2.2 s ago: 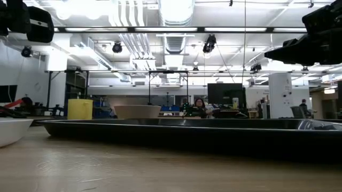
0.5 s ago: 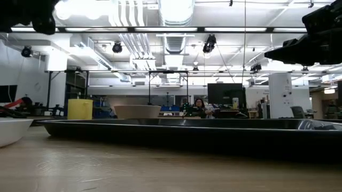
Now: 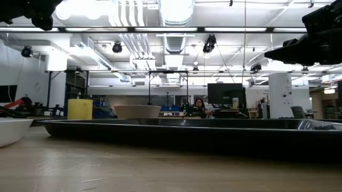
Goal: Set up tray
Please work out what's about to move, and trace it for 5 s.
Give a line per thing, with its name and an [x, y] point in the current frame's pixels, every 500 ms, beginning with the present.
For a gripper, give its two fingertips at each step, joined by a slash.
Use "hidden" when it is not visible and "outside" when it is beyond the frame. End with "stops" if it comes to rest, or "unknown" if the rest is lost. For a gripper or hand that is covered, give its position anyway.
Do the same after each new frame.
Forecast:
robot's left gripper: outside [79, 14]/[77, 9] [92, 35]/[93, 31] [86, 50]/[89, 46] [76, 69]/[81, 67] [75, 84]/[80, 82] [84, 88]/[90, 87] [86, 93]/[91, 93] [84, 95]/[89, 94] [84, 104]/[90, 105] [86, 107]/[91, 107]

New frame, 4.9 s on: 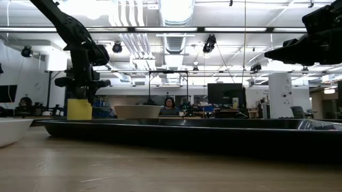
yellow mug: [80, 110] [79, 110] [79, 110] [79, 109] [96, 95] [118, 83] [133, 92] [149, 100] [149, 108] stops
robot's left gripper: [85, 107]/[90, 108] [86, 107]/[91, 107] [88, 107]/[89, 107] [88, 107]/[88, 107] [105, 89]/[105, 89] [129, 72]/[129, 72] [154, 83]/[154, 83] [157, 92]/[157, 92] [157, 100]/[157, 100] stops

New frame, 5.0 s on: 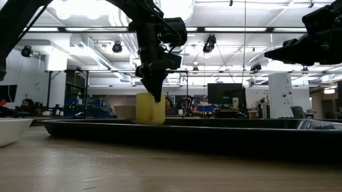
robot's left gripper: [158, 99]/[160, 99] [154, 99]/[156, 99] [149, 89]/[152, 88] [146, 73]/[147, 72] [114, 61]/[108, 58] [56, 93]/[40, 93] [40, 107]/[21, 108] [37, 115]/[17, 115] [26, 127]/[4, 128] [27, 126]/[5, 127] [30, 114]/[9, 113]

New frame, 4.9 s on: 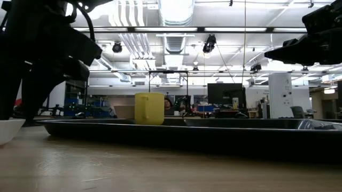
white plate: [2, 131] [2, 131] [2, 132] [6, 137] [12, 135] [32, 129] [68, 119] [103, 105] [124, 107] [129, 109] [129, 111]
robot's left gripper: [29, 117]/[8, 117] [36, 116]/[15, 115] [26, 133]/[4, 134] [9, 139]/outside [17, 126]/[16, 126] [71, 110]/[71, 110] [98, 88]/[97, 88] [116, 77]/[116, 77] [122, 95]/[122, 95] [118, 103]/[118, 103] [120, 103]/[120, 103]

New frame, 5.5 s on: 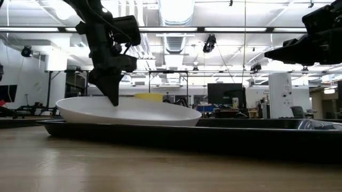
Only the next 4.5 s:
yellow mug: [148, 109] [145, 109] [142, 109] stops
white plate: [128, 113] [126, 118] [125, 123] stops
black tray: [203, 136] [200, 137] [196, 138] stops
robot's left gripper: [118, 105]/[118, 105] [107, 115]/[107, 115] [106, 115]/[107, 115] [106, 114]/[108, 113] [119, 87]/[121, 87] [121, 88]/[119, 90] [124, 92]/[122, 94] [127, 101]/[124, 104] [126, 104]/[125, 107] [126, 108]/[124, 111]

